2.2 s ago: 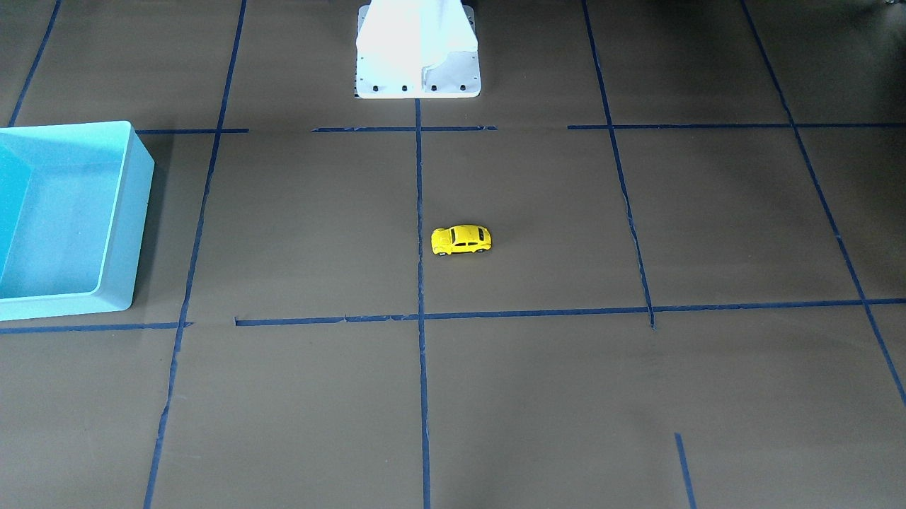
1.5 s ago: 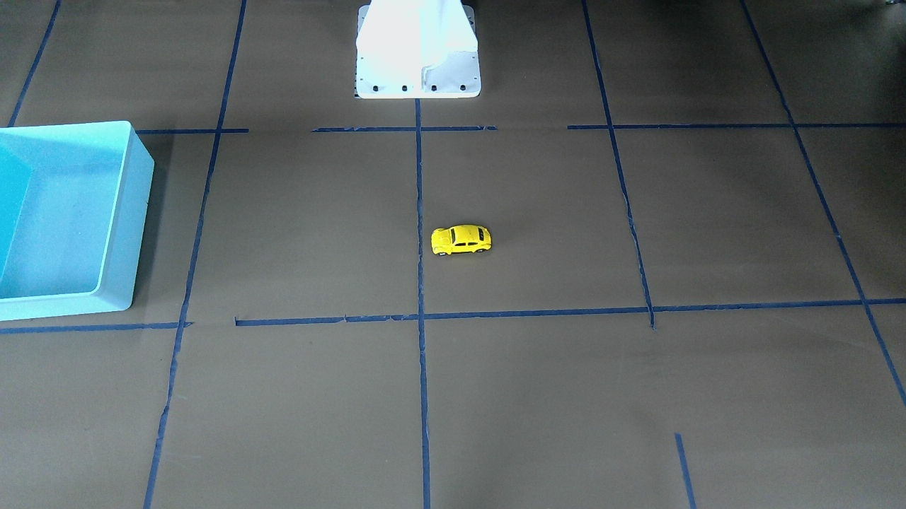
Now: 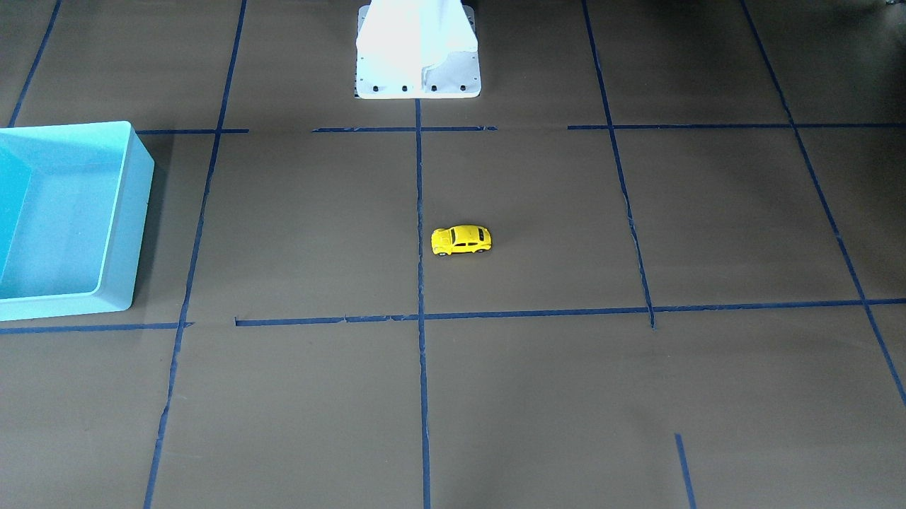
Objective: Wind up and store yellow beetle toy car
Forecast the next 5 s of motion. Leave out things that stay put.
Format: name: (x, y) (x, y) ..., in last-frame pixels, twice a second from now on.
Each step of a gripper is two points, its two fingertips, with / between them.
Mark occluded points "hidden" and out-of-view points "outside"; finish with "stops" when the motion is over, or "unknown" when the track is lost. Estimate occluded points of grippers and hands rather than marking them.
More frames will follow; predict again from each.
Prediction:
robot's left gripper: outside outside/(841, 198) (765, 243)/(711, 206) (642, 244)/(617, 196) (557, 243)/(549, 193) (506, 251)/(503, 203) (490, 255)/(487, 209) (486, 262)/(482, 216) (479, 261)/(475, 216) stops

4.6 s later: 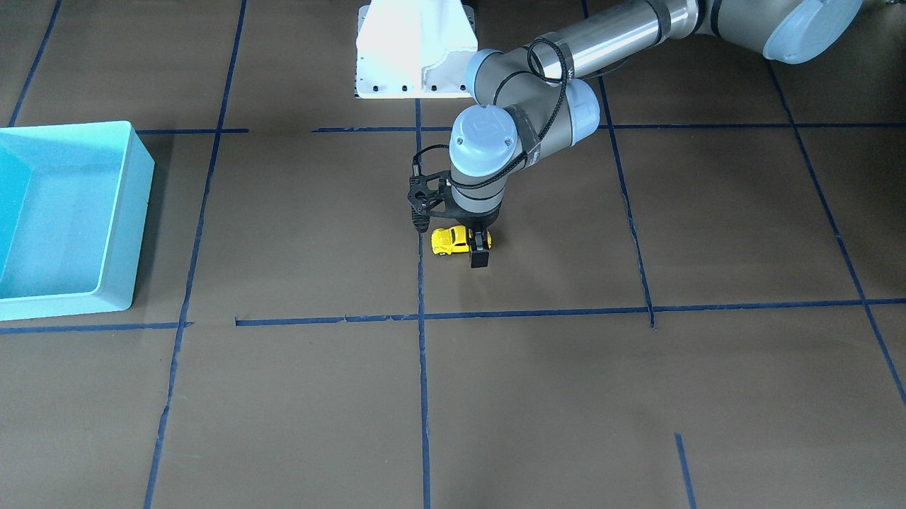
yellow beetle toy car: (462, 240) (462, 240) (462, 240) (462, 240) (461, 240) (460, 239) (454, 240) (448, 242) (443, 244) (447, 244) (464, 240)
robot's left gripper: (476, 259)/(471, 215) (473, 260)/(468, 216) (466, 258)/(461, 215) (463, 254)/(459, 219) (461, 248)/(459, 228) (460, 248)/(458, 226) (455, 248)/(453, 227) (446, 250)/(445, 229) (444, 254)/(443, 233) (444, 255)/(444, 234) (456, 253)/(455, 232)

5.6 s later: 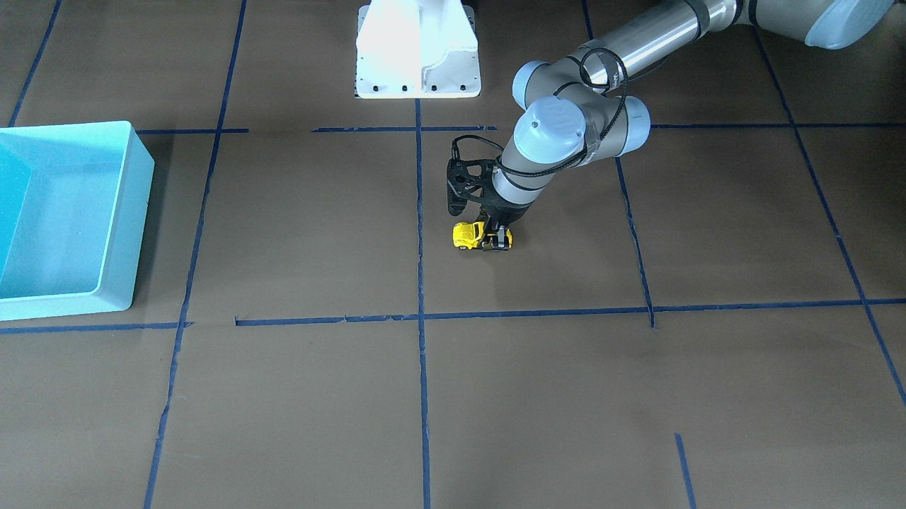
yellow beetle toy car: (483, 236) (504, 237) (525, 238) (473, 238) (380, 235) (287, 233) (276, 233) (269, 233) stops
robot's left gripper: (482, 246)/(481, 226) (501, 247)/(501, 227) (533, 250)/(532, 228) (551, 254)/(547, 211) (553, 253)/(549, 209) (574, 229)/(560, 183) (660, 209)/(626, 165) (770, 203)/(714, 170) (888, 197)/(824, 177) outside outside
robot's right gripper: outside outside outside outside outside outside outside outside outside outside (43, 196)/outside

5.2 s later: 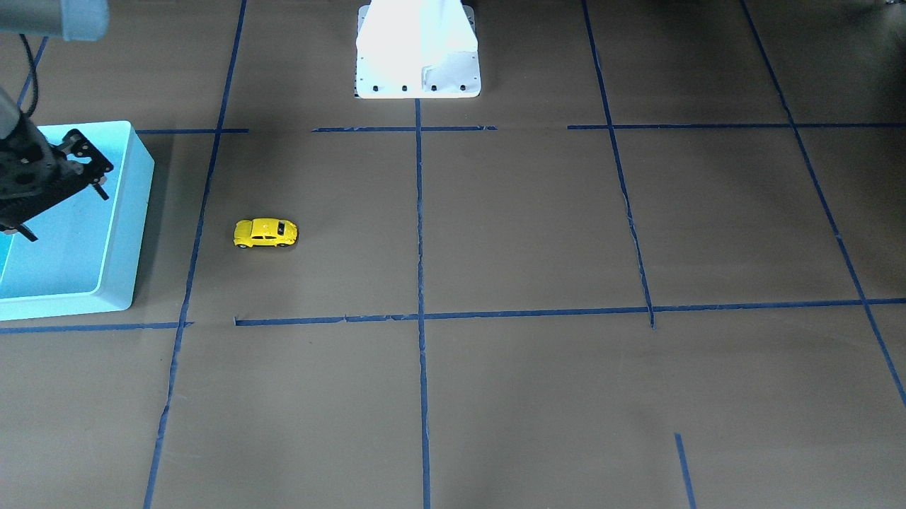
yellow beetle toy car: (266, 233) (266, 233) (266, 233) (266, 233) (266, 233) (266, 233) (266, 233) (266, 233) (262, 233) (236, 227) (146, 197)
robot's right gripper: (99, 197)/(34, 235) (176, 182)/(134, 227) (209, 193)/(187, 239) (212, 196)/(197, 243) (237, 202)/(230, 246) (253, 214)/(249, 256) (258, 214)/(254, 257) (262, 211)/(260, 253) (265, 221)/(264, 243) (248, 217)/(245, 238) (166, 176)/(161, 198)

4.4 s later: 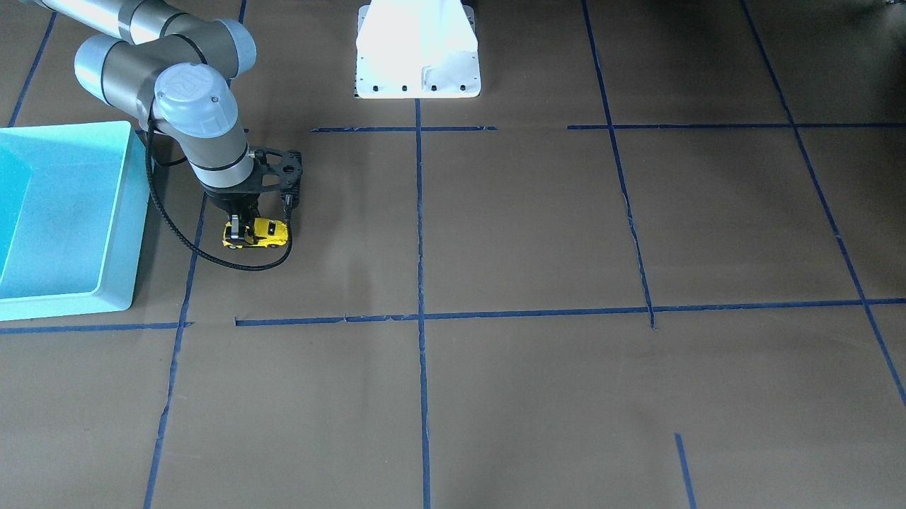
yellow beetle toy car: (256, 233) (167, 204) (77, 175) (51, 182) (38, 190) (54, 198) (69, 205) (81, 211) stops
robot's right gripper: (254, 221)/(252, 242) (195, 184)/(190, 206) (75, 163)/(68, 185) (37, 165)/(30, 186) (32, 183)/(25, 204) (55, 193)/(50, 213) (71, 186)/(66, 222) (51, 180)/(38, 225) outside outside outside

